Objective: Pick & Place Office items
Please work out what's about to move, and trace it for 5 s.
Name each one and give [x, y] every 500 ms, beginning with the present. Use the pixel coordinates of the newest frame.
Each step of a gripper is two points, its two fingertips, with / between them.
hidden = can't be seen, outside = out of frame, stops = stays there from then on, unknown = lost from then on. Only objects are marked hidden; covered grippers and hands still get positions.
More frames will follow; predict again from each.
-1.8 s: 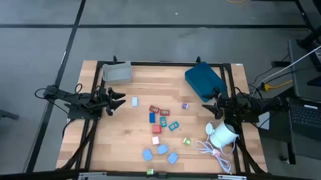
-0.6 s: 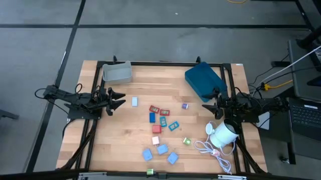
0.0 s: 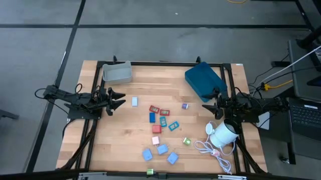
robot's left gripper: [126, 95]/[126, 100] [126, 95]/[126, 100] [124, 90]/[124, 94] [123, 96]/[120, 100] [119, 89]/[116, 92] [117, 83]/[115, 86] [106, 75]/[102, 79] [111, 74]/[109, 80] [124, 81]/[123, 86] [135, 107]/[136, 114] [146, 134]/[143, 142]
robot's right gripper: [202, 106]/[201, 97] [202, 106]/[201, 97] [202, 105]/[201, 97] [202, 105]/[201, 97] [202, 105]/[201, 97] [203, 102]/[203, 92] [226, 89]/[223, 80] [227, 81]/[225, 71] [225, 61]/[224, 57] [220, 49]/[225, 47] [215, 44]/[220, 42]

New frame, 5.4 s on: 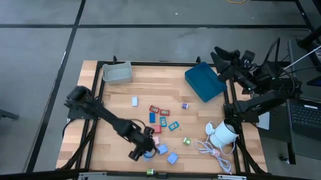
light blue charger plug: [147, 154] [147, 154] [147, 154] [149, 153] [153, 151] [157, 149] [169, 126] [183, 98] [188, 84] [190, 79] [188, 64]
robot's left gripper: [150, 145]/[146, 152] [151, 150]/[145, 157] [153, 148]/[144, 156] [152, 148]/[143, 155] [151, 149]/[143, 155] [153, 147]/[148, 152] [166, 129]/[164, 136] [184, 94]/[184, 101] [188, 83]/[188, 89] [190, 80]/[191, 85] [185, 63]/[185, 70]
robot's right gripper: [211, 53]/[214, 48] [210, 59]/[212, 52] [209, 61]/[211, 53] [209, 62]/[211, 54] [209, 62]/[211, 53] [213, 60]/[214, 51] [220, 59]/[219, 50] [223, 58]/[221, 48] [220, 53]/[221, 45] [213, 55]/[216, 48] [206, 62]/[213, 61]

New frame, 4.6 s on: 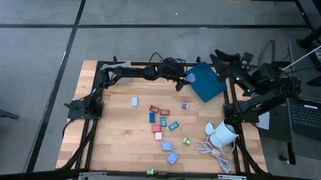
light blue charger plug: [190, 78] [188, 61] [191, 63] [195, 65] [196, 67] [196, 68] [200, 66] [209, 68] hidden [207, 95] [207, 95]
robot's left gripper: [190, 77]/[191, 82] [183, 59]/[182, 67] [191, 62]/[189, 71] [194, 61]/[193, 69] [194, 63]/[193, 71] [194, 63]/[193, 71] [192, 54]/[191, 65] [169, 38]/[172, 49] [170, 43]/[172, 54] [171, 46]/[173, 57] [171, 46]/[173, 57]
robot's right gripper: [211, 55]/[215, 51] [206, 63]/[213, 62] [201, 68]/[209, 66] [197, 69]/[204, 67] [192, 70]/[199, 68] [193, 69]/[196, 68] [196, 66]/[199, 65] [212, 68]/[215, 68] [209, 81]/[213, 81] [207, 84]/[213, 84] [194, 84]/[199, 79]

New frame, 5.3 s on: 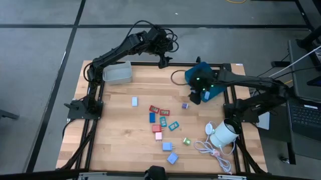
small purple charger plug: [185, 106] [185, 106] hidden hidden hidden hidden hidden hidden hidden [201, 91] [201, 91]
robot's left gripper: [170, 47]/[172, 58] [169, 49]/[171, 59] [169, 51]/[170, 61] [168, 53]/[169, 63] [166, 52]/[167, 62] [165, 50]/[166, 60] [164, 46]/[165, 56] [169, 41]/[172, 50] [171, 46]/[173, 54] [164, 62]/[165, 70] [179, 80]/[181, 87]
robot's right gripper: [188, 97]/[190, 91] [186, 106]/[188, 99] [183, 109]/[185, 103] [183, 110]/[185, 103] [184, 108]/[186, 105] [175, 101]/[176, 98] [185, 70]/[187, 68] [200, 79]/[203, 78] [196, 79]/[204, 77] [194, 68]/[200, 65] [194, 67]/[199, 63]

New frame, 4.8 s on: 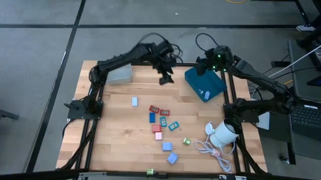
robot's left gripper: [173, 74]/[174, 83] [178, 78]/[183, 84] [164, 111]/[165, 120] [157, 119]/[156, 129] [155, 123]/[155, 132] [156, 127]/[157, 136] [153, 124]/[154, 133] [155, 121]/[156, 130] [157, 121]/[156, 130] [160, 118]/[158, 127] [158, 115]/[156, 124]
robot's right gripper: [193, 64]/[199, 61] [196, 68]/[201, 63] [197, 71]/[201, 67] [195, 79]/[199, 75] [194, 80]/[198, 76] stops

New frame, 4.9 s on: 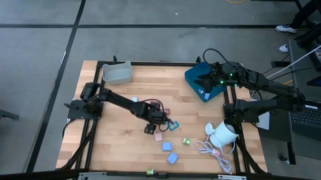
red charger plug: hidden hidden [172, 109] [178, 91] [184, 82] [189, 79] [194, 76] [197, 75] stops
robot's left gripper: [158, 116]/[156, 124] [157, 118]/[155, 126] [169, 113]/[170, 118] [183, 88]/[183, 92] [183, 80]/[185, 83] [202, 75]/[203, 78] [200, 70]/[202, 74] [201, 69]/[203, 73] [194, 71]/[195, 79] [164, 96]/[159, 105] [160, 118]/[158, 127]
robot's right gripper: [194, 82]/[198, 77] [194, 82]/[197, 77] [193, 73]/[196, 68] [194, 75]/[197, 68] [194, 74]/[197, 67] [193, 74]/[196, 68] [193, 74]/[196, 69] [193, 74]/[196, 69] [193, 75]/[195, 69] stops

